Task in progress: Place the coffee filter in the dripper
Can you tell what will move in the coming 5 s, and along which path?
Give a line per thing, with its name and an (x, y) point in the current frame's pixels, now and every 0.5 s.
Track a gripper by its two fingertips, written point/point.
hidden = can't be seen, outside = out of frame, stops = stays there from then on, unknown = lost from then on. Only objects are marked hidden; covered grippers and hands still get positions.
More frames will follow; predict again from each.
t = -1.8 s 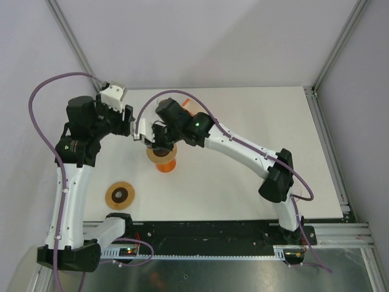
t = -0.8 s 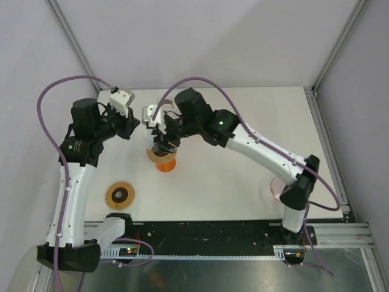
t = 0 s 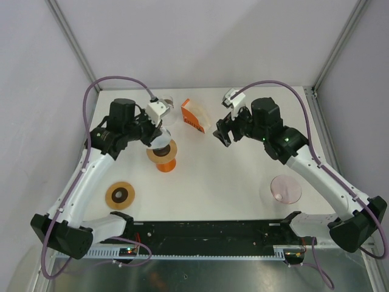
robot's left gripper: (162, 133)/(162, 133) (163, 138)/(163, 138) (163, 147)/(163, 147) (164, 144)/(164, 144) (167, 144)/(167, 144) (166, 144)/(166, 144) (163, 139)/(163, 139) (159, 130)/(162, 133) (141, 120)/(151, 128) (141, 130)/(149, 135) (142, 130)/(150, 135)
robot's right gripper: (214, 133)/(227, 119) (214, 137)/(228, 122) (215, 142)/(230, 126) (215, 143)/(230, 127) (215, 144)/(229, 128) (214, 144)/(229, 128) (212, 144)/(226, 128) (187, 136)/(201, 125) (171, 136)/(183, 131) stops

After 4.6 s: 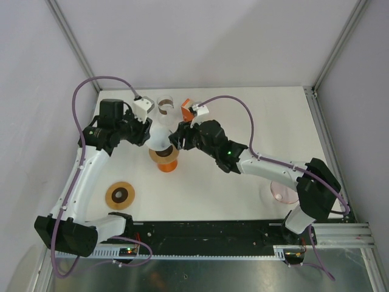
robot's left gripper: (142, 131)/(149, 136) (142, 129)/(150, 135) (141, 129)/(149, 134) (141, 130)/(148, 135) (144, 134)/(149, 138) (145, 135)/(150, 138) (143, 129)/(151, 135) (142, 127)/(151, 134) (137, 122)/(149, 129) (121, 115)/(138, 124) (120, 115)/(135, 120)
robot's right gripper: (169, 137)/(179, 133) (172, 133)/(183, 130) (165, 128)/(180, 122) (167, 136)/(177, 132) (169, 136)/(177, 132) (170, 135)/(178, 132) (165, 129)/(175, 125) (164, 129)/(176, 123) (169, 126)/(182, 120) (217, 112)/(240, 108) (234, 117)/(254, 117)

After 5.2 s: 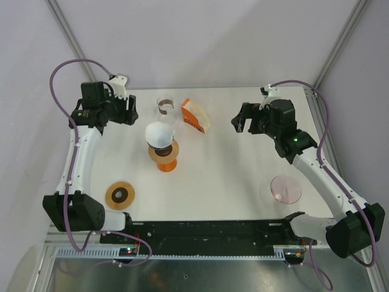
clear glass carafe: (165, 110) (165, 110) (165, 110) (166, 110) (164, 112) (162, 105) (157, 90) (171, 86) (207, 121) (214, 159) (216, 171)
robot's left gripper: (123, 112)/(137, 116) (132, 106)/(144, 108) (142, 97)/(152, 98) (153, 97)/(163, 98) (159, 102)/(161, 102) (155, 101)/(155, 101) (148, 82)/(148, 82) (161, 77)/(161, 77) (202, 104)/(202, 104) (215, 152)/(215, 152) (218, 160)/(218, 160)
robot's right gripper: (232, 120)/(252, 119) (231, 126)/(250, 124) (230, 135)/(251, 133) (234, 139)/(255, 137) (235, 142)/(257, 139) (235, 144)/(256, 140) (236, 144)/(257, 141) (240, 145)/(262, 141) (254, 140)/(277, 141) (261, 143)/(283, 145) (262, 146)/(284, 147)

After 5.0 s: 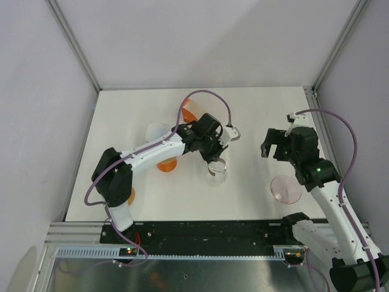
robot's left gripper: (218, 160)/(218, 160) (217, 160)/(219, 163) (218, 152)/(223, 161) (207, 129)/(214, 144) (120, 100)/(138, 108) (94, 163)/(109, 165) (107, 187)/(116, 189) (108, 187)/(116, 189) (109, 187)/(116, 189) (109, 187)/(117, 190) (113, 190)/(117, 192)
robot's right gripper: (262, 146)/(284, 147) (264, 146)/(286, 148) (263, 146)/(284, 148) (258, 146)/(279, 146) (256, 147)/(276, 147) (254, 147)/(274, 146) (252, 147)/(272, 147) (253, 143)/(273, 144) (247, 143)/(267, 143) (245, 145)/(265, 145) (245, 146)/(266, 145)

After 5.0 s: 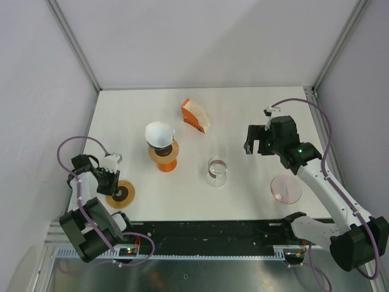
wooden ring with dark centre: (120, 194) (120, 192) (124, 165) (133, 131) (151, 119) (180, 137) (209, 155) (219, 164) stops
robot's left gripper: (113, 190)/(117, 192) (116, 189)/(116, 189) (105, 165)/(105, 165) (115, 117)/(115, 117) (135, 97)/(135, 97) (179, 95)/(179, 95) (218, 149)/(218, 149) (218, 159)/(218, 159) (220, 161)/(220, 161) (220, 158)/(221, 162) (218, 150)/(220, 162)
robot's right gripper: (245, 146)/(266, 145) (245, 148)/(266, 146) (247, 147)/(269, 145) (248, 149)/(269, 146) (251, 153)/(273, 150) (256, 152)/(278, 150) (266, 149)/(288, 151) (266, 149)/(288, 151) (267, 149)/(289, 151) (275, 147)/(296, 154) (275, 157)/(294, 166)

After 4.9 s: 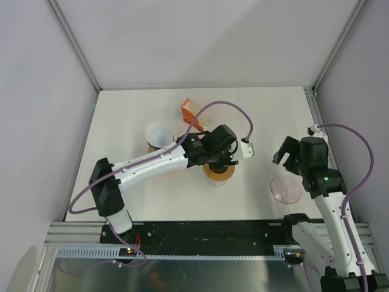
pink transparent dripper: (286, 189) (286, 189) (286, 189) (286, 189) (286, 189) (286, 189) (286, 191) (282, 193) (274, 177) (268, 147) (254, 129)
robot's left gripper: (218, 151)/(221, 162) (212, 140)/(216, 153) (206, 139)/(210, 153) (195, 136)/(200, 149) (195, 136)/(200, 150) (195, 135)/(200, 150) (194, 135)/(199, 149) (192, 133)/(198, 148) (188, 130)/(195, 145) (186, 129)/(193, 143) (179, 121)/(189, 134)
robot's right gripper: (275, 156)/(295, 165) (266, 170)/(283, 179) (257, 153)/(278, 148) (274, 180)/(284, 159) (287, 188)/(292, 168) (284, 184)/(288, 166) (284, 183)/(285, 178) (282, 182)/(282, 179) (279, 167)/(279, 167) (279, 141)/(279, 141) (271, 128)/(271, 128)

